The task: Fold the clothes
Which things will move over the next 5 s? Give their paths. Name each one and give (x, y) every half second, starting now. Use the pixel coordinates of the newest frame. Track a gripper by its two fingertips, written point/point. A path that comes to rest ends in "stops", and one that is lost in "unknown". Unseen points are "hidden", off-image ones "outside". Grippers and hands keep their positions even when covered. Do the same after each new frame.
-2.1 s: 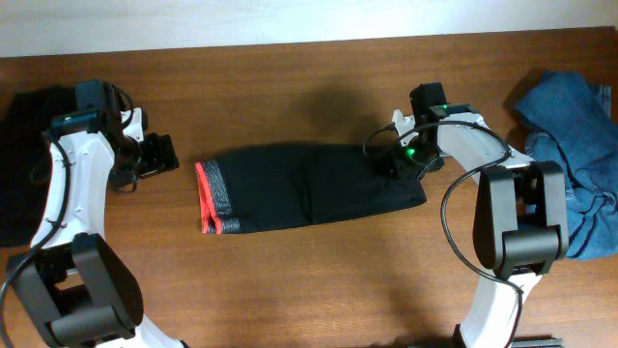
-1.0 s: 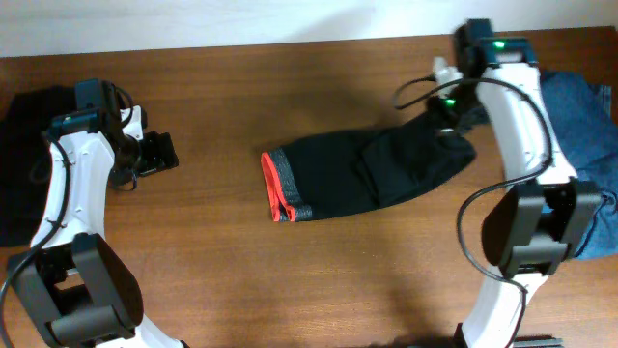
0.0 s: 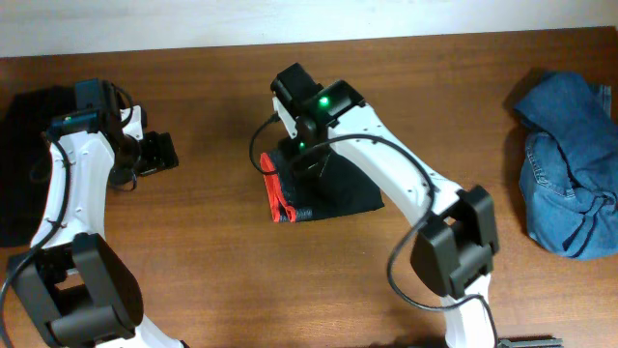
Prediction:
robot's left gripper: (140, 173)/(177, 160) (145, 170)/(176, 158) (197, 126)/(198, 126) (282, 156)/(282, 156) (282, 160)/(282, 160) (277, 156)/(281, 157) (256, 148)/(274, 151) (274, 188)/(274, 188) (289, 201)/(289, 201) (291, 189)/(291, 189) (287, 209)/(287, 209)
robot's right gripper: (299, 162)/(305, 159) (282, 181)/(316, 162) (287, 130)/(324, 116) (392, 109)/(434, 111) (440, 105)/(484, 115) stops

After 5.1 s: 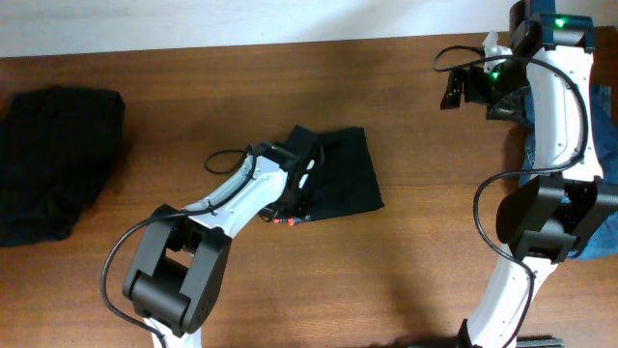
black leggings with red waistband: (323, 176) (321, 176) (321, 176) (321, 176) (321, 176) (321, 176) (321, 176) (321, 176) (322, 176) (314, 165) (303, 151)
robot's left gripper: (287, 208)/(287, 208) (310, 143)/(310, 143) (313, 148)/(313, 148) (305, 127)/(305, 127) (263, 109)/(287, 111) (240, 140)/(281, 140) (254, 148)/(290, 152) (257, 151)/(292, 158) (261, 153)/(297, 161) (273, 158)/(292, 162) (278, 155)/(281, 156)

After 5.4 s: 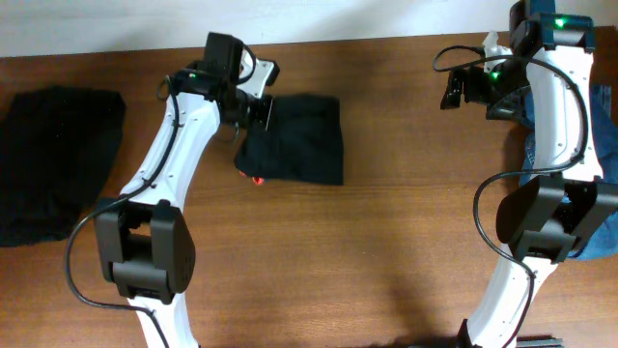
black leggings with red waistband: (295, 140) (260, 115) (196, 84) (106, 94) (50, 131) (36, 145) (39, 153) (41, 157) stops
robot's left gripper: (271, 116)/(275, 117) (237, 97)/(243, 96) (171, 71)/(177, 70) (73, 80)/(79, 77) outside outside outside/(0, 162) outside/(1, 147) outside outside (11, 185)/(12, 184)

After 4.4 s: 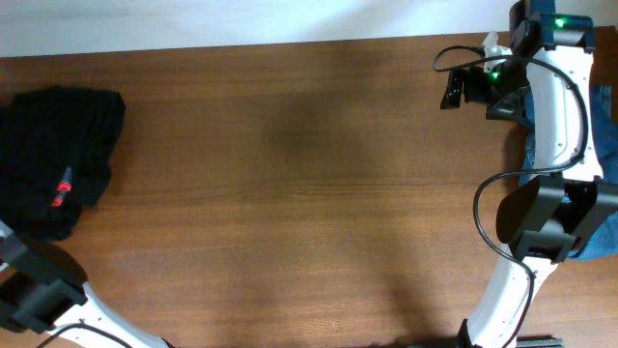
robot's left gripper: outside (7, 177)/(9, 175) (10, 184)/(10, 184) (16, 136)/(17, 135) (11, 162)/(11, 162) outside outside/(4, 163) outside (14, 154)/(14, 154) (22, 169)/(24, 167) outside/(7, 89)

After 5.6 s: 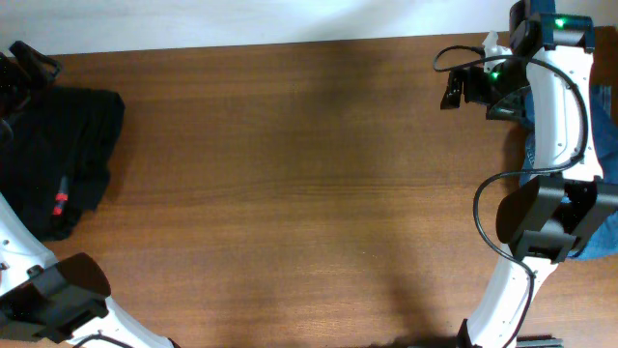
robot's right gripper: (442, 106)/(485, 115) (442, 106)/(485, 115) (435, 92)/(482, 97) (414, 114)/(474, 96) (490, 307)/(556, 258) (440, 267)/(497, 233) (407, 222)/(458, 198) (406, 216)/(456, 195) (402, 217)/(450, 199) (400, 221)/(446, 204) (400, 222)/(446, 204)

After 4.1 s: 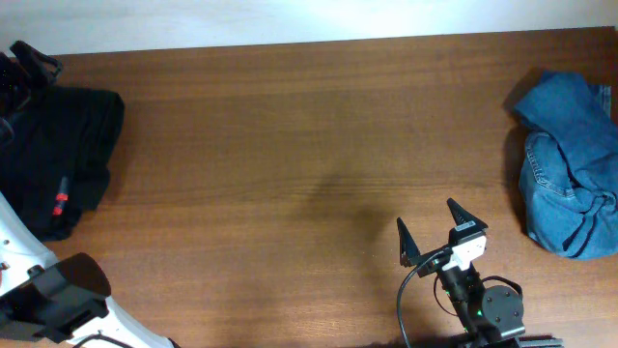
robot's left gripper: (26, 106)/(59, 70) (26, 106)/(60, 69) (26, 106)/(60, 69) (26, 106)/(60, 69) (27, 106)/(61, 69) (109, 69)/(160, 51) (217, 90)/(277, 106) (195, 200)/(257, 235) (142, 236)/(213, 268) (181, 182)/(240, 201) (200, 186)/(250, 206)

